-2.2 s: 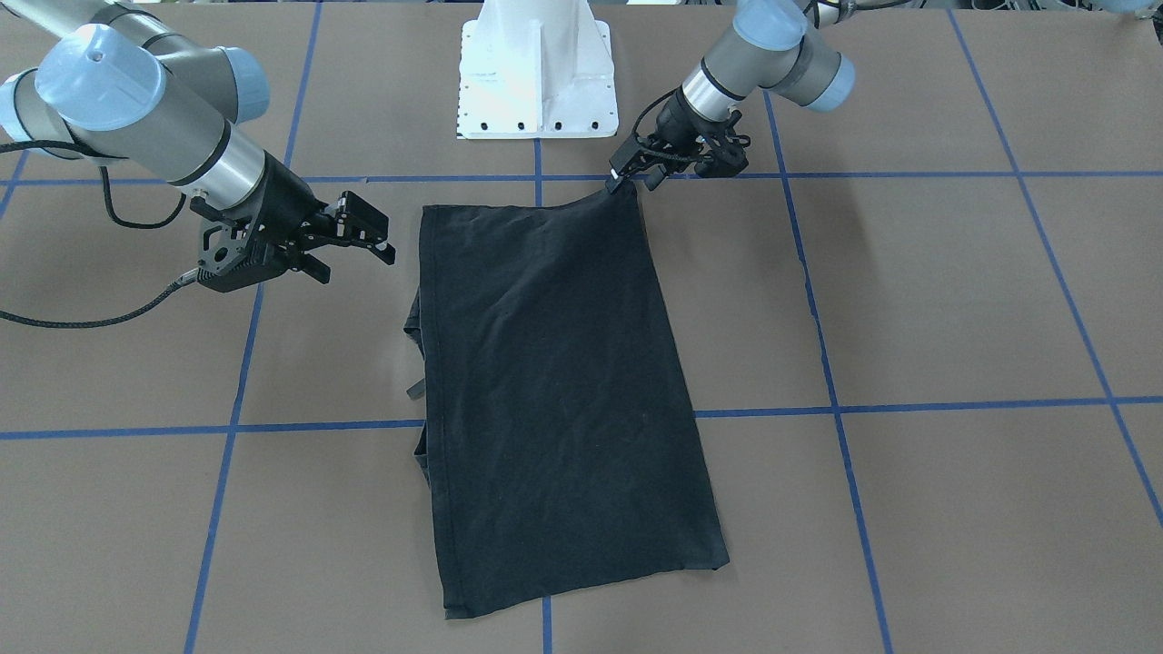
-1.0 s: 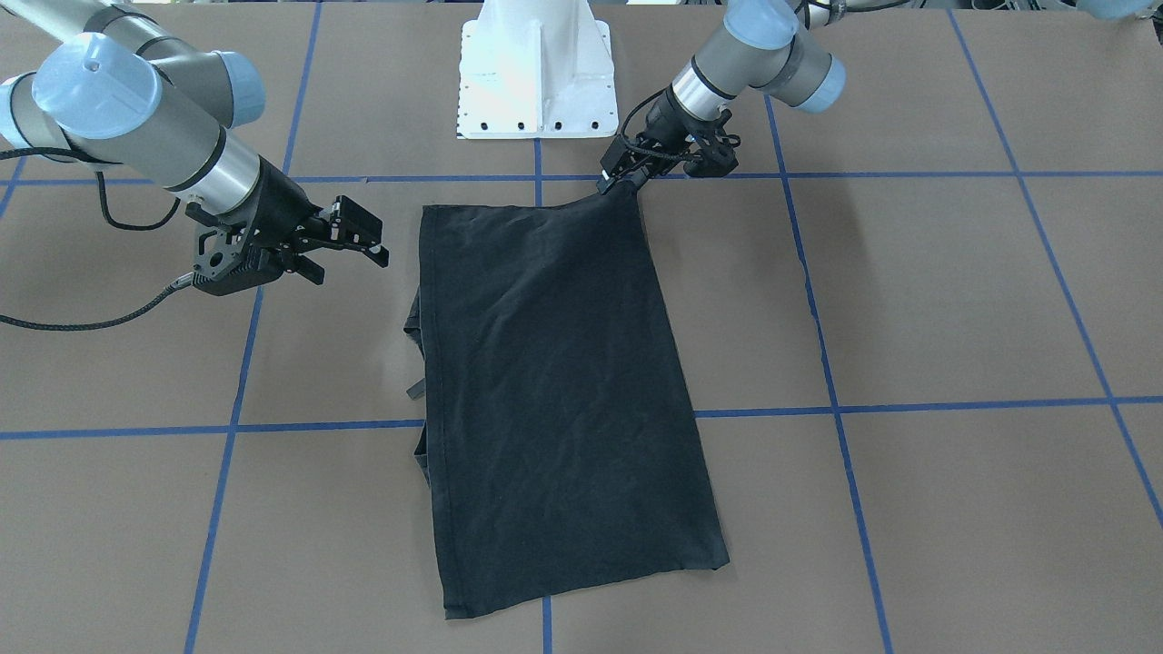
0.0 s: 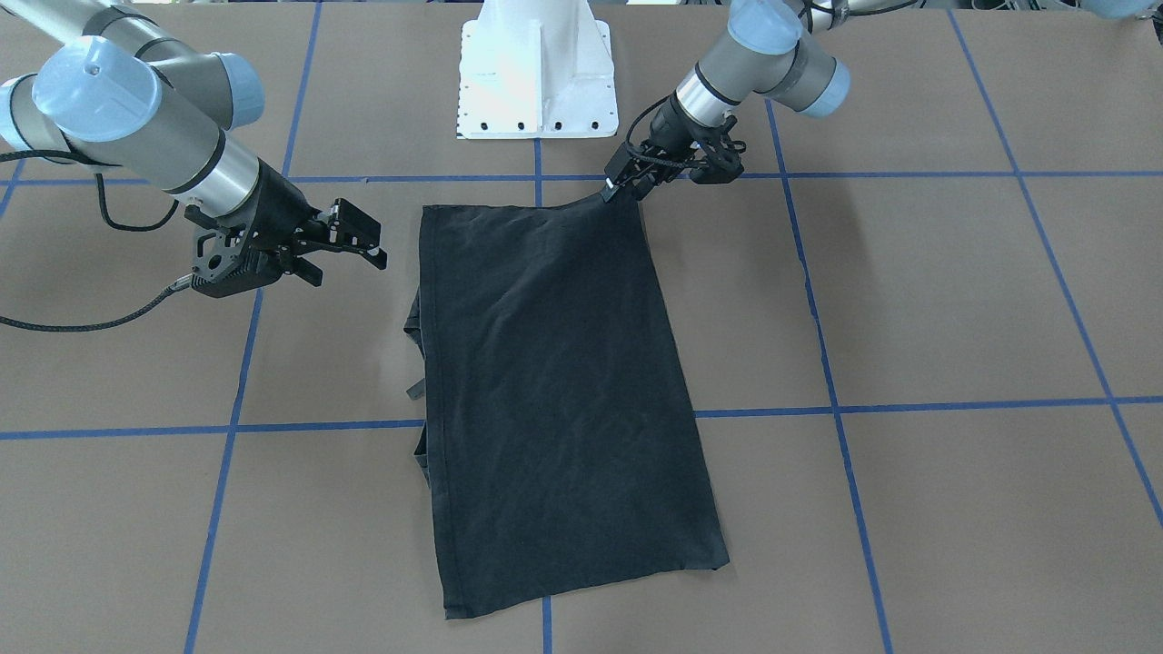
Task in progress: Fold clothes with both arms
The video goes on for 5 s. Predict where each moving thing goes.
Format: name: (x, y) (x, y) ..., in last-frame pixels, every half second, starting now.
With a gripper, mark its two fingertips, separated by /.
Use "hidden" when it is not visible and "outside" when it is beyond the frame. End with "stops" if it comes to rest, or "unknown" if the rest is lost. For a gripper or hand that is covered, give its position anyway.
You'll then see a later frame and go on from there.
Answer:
robot's left gripper: (633, 199)/(604, 200) (619, 197)/(607, 197) (612, 192)/(611, 192) (612, 191)/(610, 191) (612, 192)/(611, 191) (615, 196)/(614, 196) (617, 195)/(615, 195) (616, 192)/(614, 192) stops
robot's right gripper: (383, 264)/(324, 280) (380, 264)/(321, 280) (390, 254)/(333, 266) (439, 235)/(385, 242) (456, 226)/(402, 233) (455, 230)/(401, 236) (453, 232)/(400, 237) (461, 224)/(408, 229) (466, 221)/(413, 226) (469, 218)/(417, 224) (478, 218)/(425, 223)

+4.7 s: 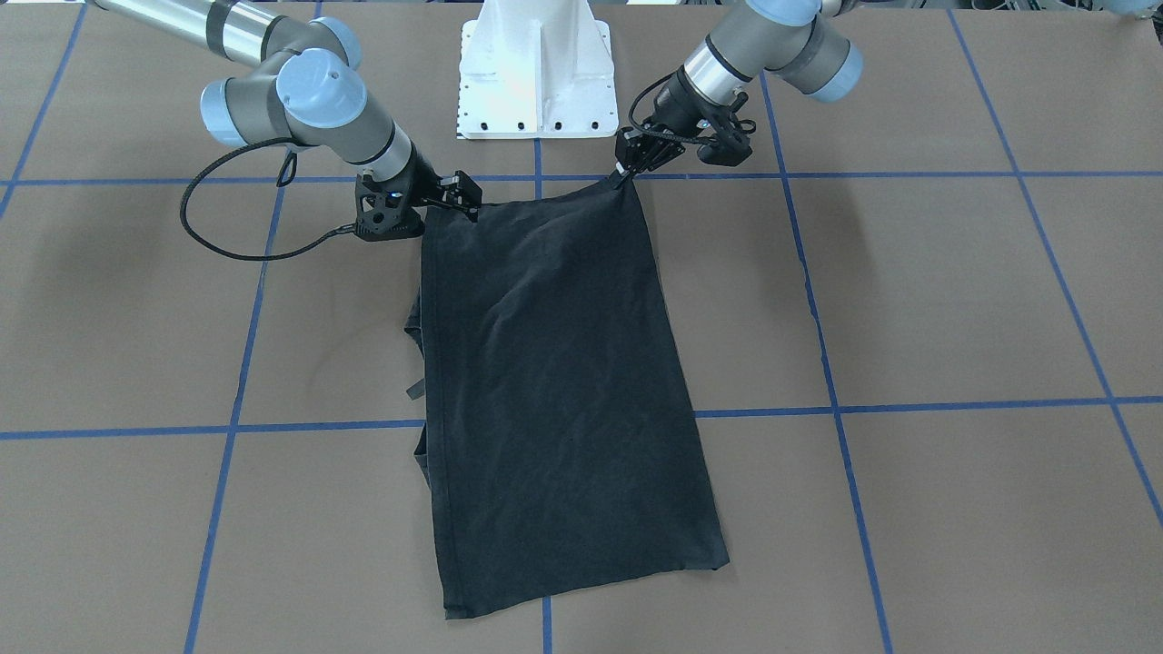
dark folded garment: (552, 403) (552, 403) (552, 403) (552, 403) (552, 403) (552, 403) (553, 403) (554, 402) (542, 372) (532, 353) (529, 359)
robot's left gripper: (613, 187)/(612, 187) (613, 186)/(611, 186) (613, 186)/(611, 186) (613, 186)/(611, 186) (612, 184)/(610, 184) (612, 184)/(611, 184) (612, 184)/(611, 184) (611, 178)/(610, 177) (615, 176)/(614, 176) (612, 167)/(611, 167) (600, 143)/(598, 142)
robot's right gripper: (474, 217)/(422, 223) (478, 219)/(425, 224) (475, 220)/(422, 225) (473, 221)/(423, 226) (471, 222)/(424, 226) (468, 224)/(429, 227) (454, 227)/(448, 228) (452, 224)/(452, 224) (433, 178)/(432, 178) (428, 147)/(428, 147) (411, 167)/(411, 167)

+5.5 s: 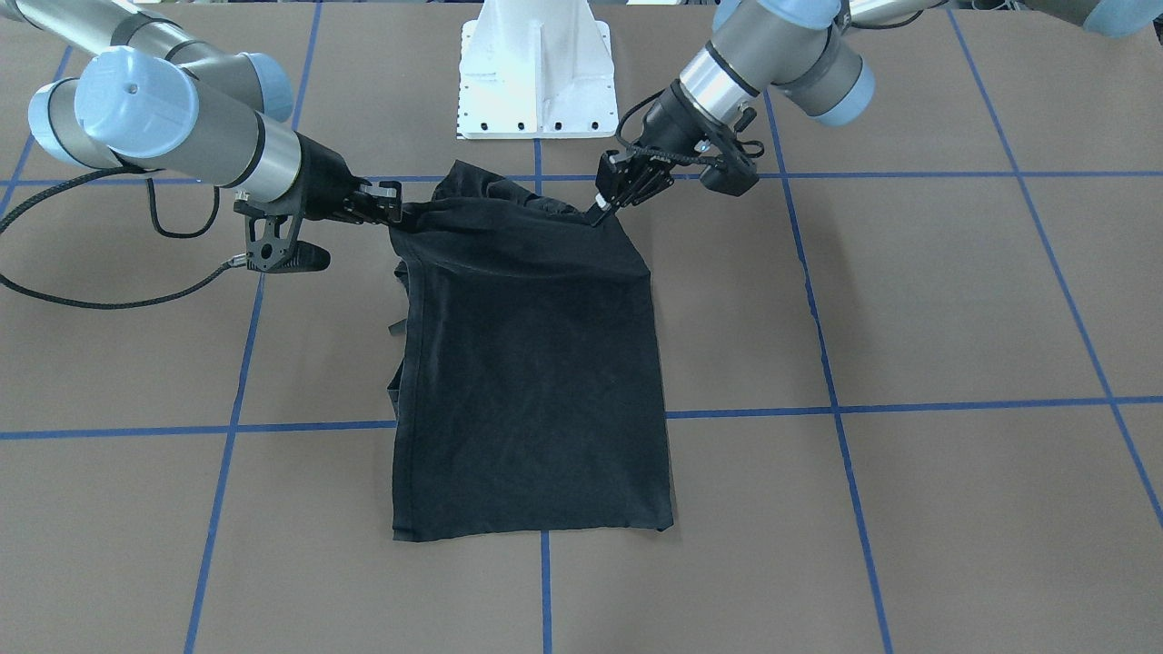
dark folded garment: (527, 365) (528, 401) (529, 418) (529, 425) (530, 433) (534, 442) stops
robot's left gripper: (593, 223)/(591, 223) (627, 327)/(625, 328) (636, 406)/(634, 406) (645, 445)/(644, 446) (650, 487)/(649, 487) (655, 517)/(654, 518) (648, 526)/(643, 530) (684, 523)/(647, 557) (707, 525)/(668, 561) (719, 488)/(674, 513) (719, 472)/(674, 493)
robot's right gripper: (408, 223)/(408, 223) (417, 302)/(416, 302) (412, 422)/(412, 422) (420, 478)/(419, 478) (422, 499)/(422, 499) (417, 509)/(417, 509) (410, 512)/(410, 511) (401, 534)/(382, 526) (430, 531)/(367, 510) (493, 476)/(424, 469) (467, 460)/(400, 475)

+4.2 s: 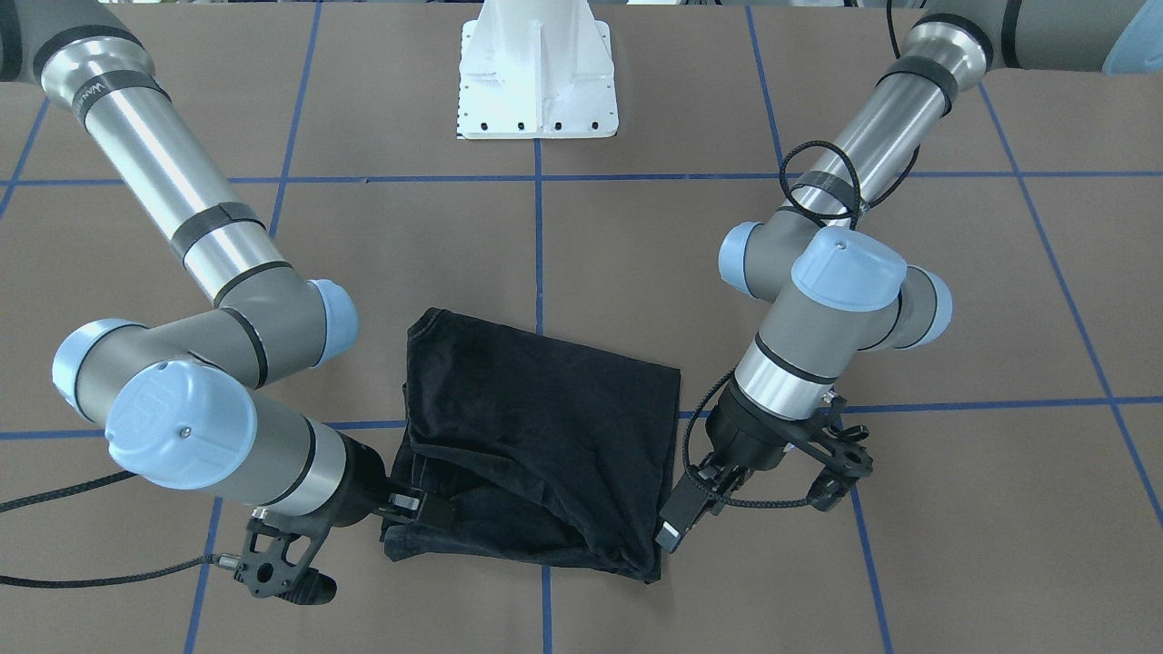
robot's left gripper: (708, 513)/(666, 546) (721, 479)/(676, 502) (719, 472)/(674, 493) (718, 471)/(672, 491) (717, 470)/(671, 490) (715, 468)/(670, 489) (713, 467)/(668, 488) (712, 466)/(667, 487) (712, 466)/(666, 487) (712, 466)/(667, 486) (752, 403)/(708, 412)
robot's right gripper: (448, 518)/(382, 499) (497, 464)/(428, 462) (457, 459)/(391, 478) (442, 448)/(392, 468) (450, 434)/(420, 450) (452, 437)/(423, 452) (435, 449)/(430, 452) (419, 461)/(419, 461) (398, 481)/(398, 481) (405, 486)/(385, 493) (349, 489)/(272, 508)

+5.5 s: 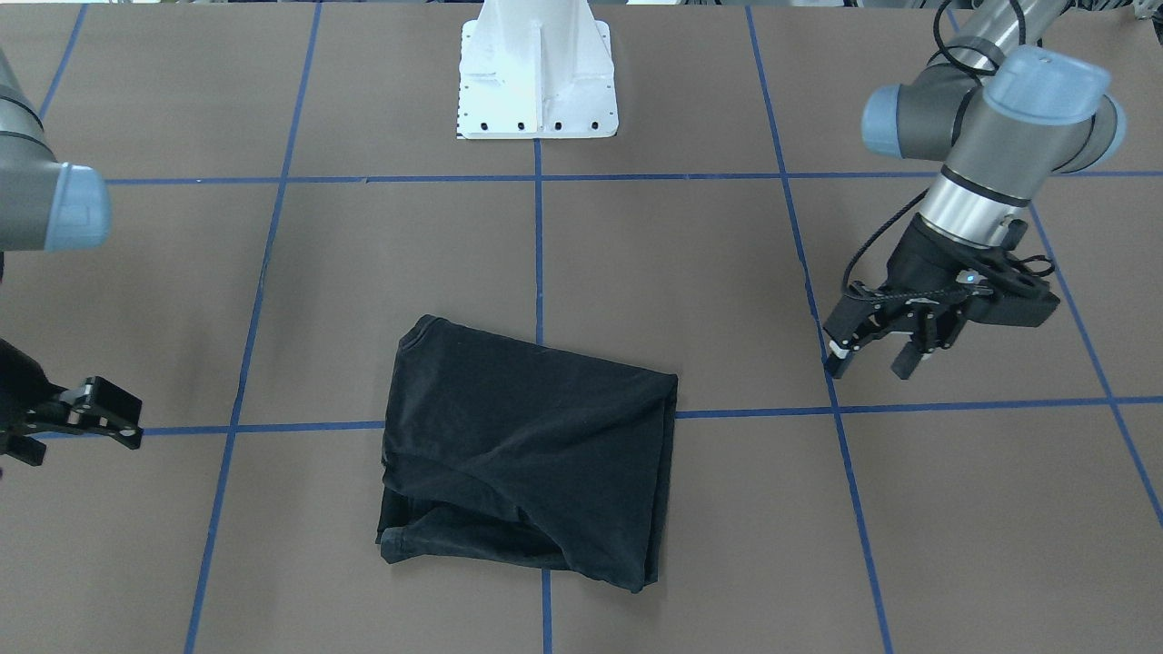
robot's left gripper: (893, 376)/(831, 374) (1084, 392)/(1002, 382) outside/(1109, 361) outside/(1132, 355) outside/(1161, 345) outside outside outside outside stops
robot's right gripper: (143, 442)/(54, 458) outside outside outside outside outside outside outside outside outside outside

